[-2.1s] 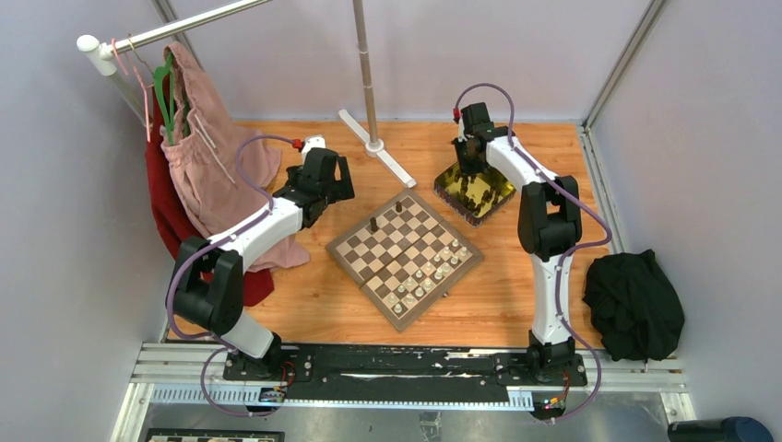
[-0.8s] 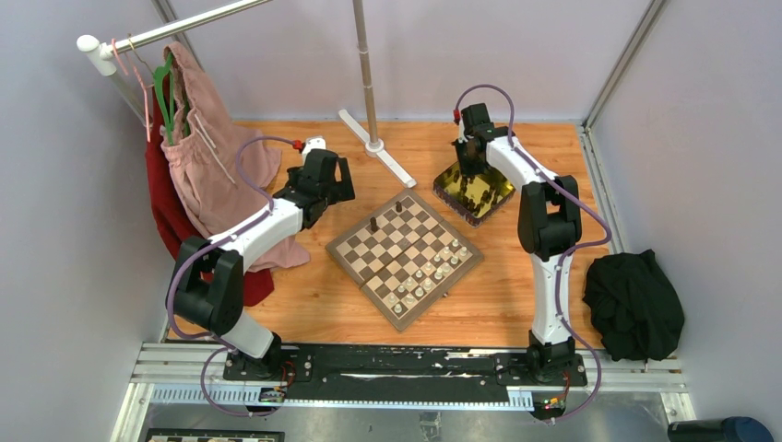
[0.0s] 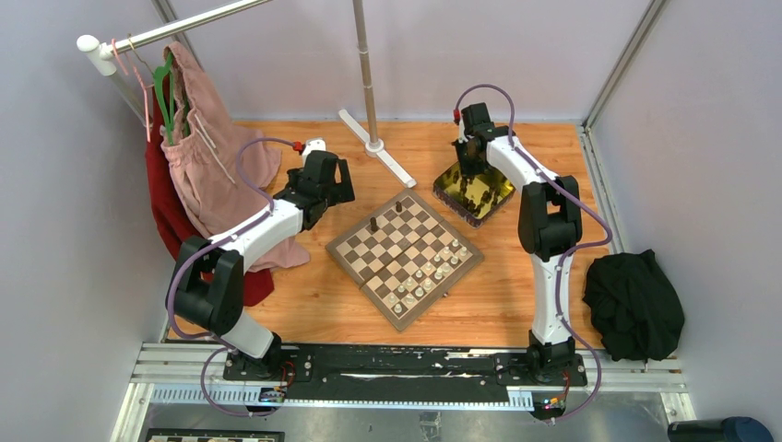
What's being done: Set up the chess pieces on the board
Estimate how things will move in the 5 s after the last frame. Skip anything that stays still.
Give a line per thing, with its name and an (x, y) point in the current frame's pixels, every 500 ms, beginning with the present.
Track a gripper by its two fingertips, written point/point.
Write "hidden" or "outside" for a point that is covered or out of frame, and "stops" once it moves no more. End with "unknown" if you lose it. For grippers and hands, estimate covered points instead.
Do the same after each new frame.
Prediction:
dark chess piece: (464, 179) (464, 179) (465, 174) (468, 169) (455, 167) (422, 183) (395, 203) (386, 210) (383, 214) stops
robot's left gripper: (312, 195)/(345, 189) (312, 195)/(345, 188) (312, 195)/(345, 188) (312, 195)/(345, 188) (310, 201)/(343, 195) (306, 208)/(339, 201) (304, 214)/(337, 206) stops
robot's right gripper: (465, 177)/(466, 177) (465, 176)/(466, 176) (465, 169)/(466, 169) (466, 165)/(467, 165) (457, 158)/(458, 158) (418, 181)/(420, 181) (393, 200)/(394, 199) (384, 208)/(385, 207) stops

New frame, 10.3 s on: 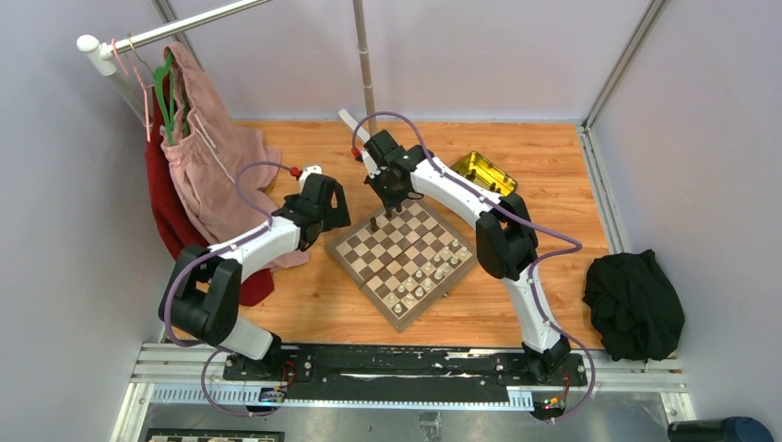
robot's right gripper: (389, 208)/(390, 207) (390, 207)/(391, 207) (387, 209)/(392, 206) (386, 204)/(391, 200) (416, 178)/(423, 174) (460, 168)/(470, 166) (461, 182)/(471, 180) (460, 180)/(469, 179) (463, 183)/(469, 182) (464, 183)/(467, 182) (465, 167)/(468, 166)

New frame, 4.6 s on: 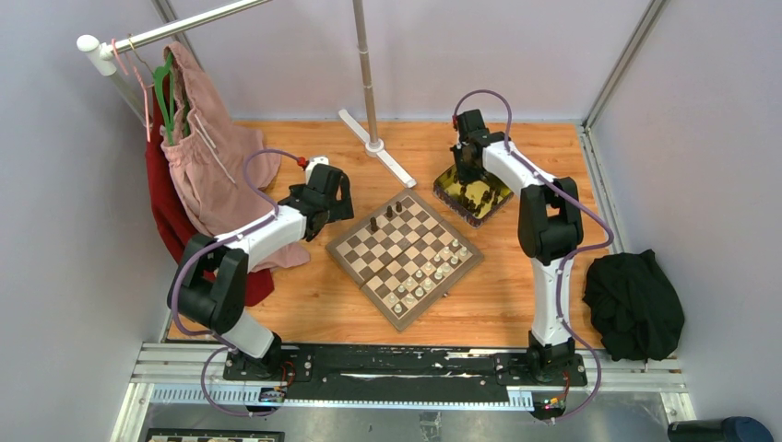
dark chess piece: (463, 188) (465, 171) (439, 186) (412, 200) (385, 215) stops
robot's left gripper: (311, 214)/(344, 209) (308, 209)/(341, 202) (304, 212)/(337, 205) (298, 220)/(332, 211) stops
robot's right gripper: (464, 182)/(467, 182) (464, 165)/(467, 164) (415, 181)/(418, 179) (386, 206)/(388, 204) (382, 213)/(384, 211) stops

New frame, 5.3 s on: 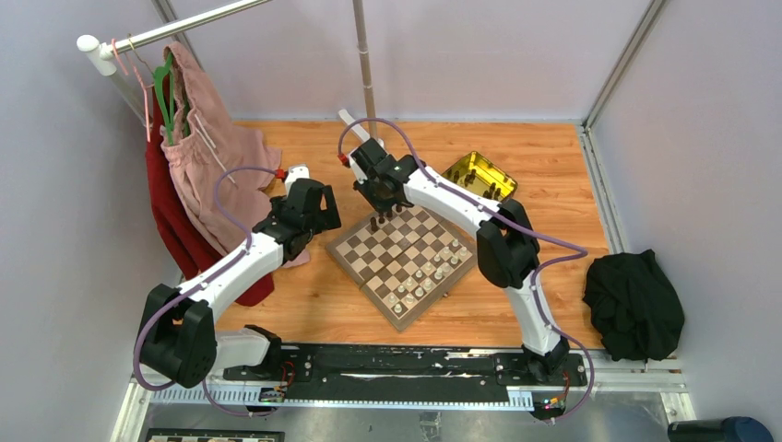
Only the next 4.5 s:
dark chess piece: (470, 176) hidden (470, 176) (470, 176) (470, 176) (470, 175) (470, 175) (471, 173) (471, 167) (462, 160)
robot's left gripper: (298, 222)/(332, 215) (299, 220)/(333, 212) (301, 216)/(335, 209) (305, 213)/(339, 207) (307, 210)/(341, 205) stops
robot's right gripper: (379, 209)/(383, 206) (401, 173)/(407, 170) (458, 160)/(467, 158) (470, 172)/(480, 171) (472, 168)/(481, 168) (469, 170)/(477, 170) (472, 171)/(474, 170) (472, 170)/(474, 170) (473, 163)/(476, 163) (461, 153)/(464, 153)

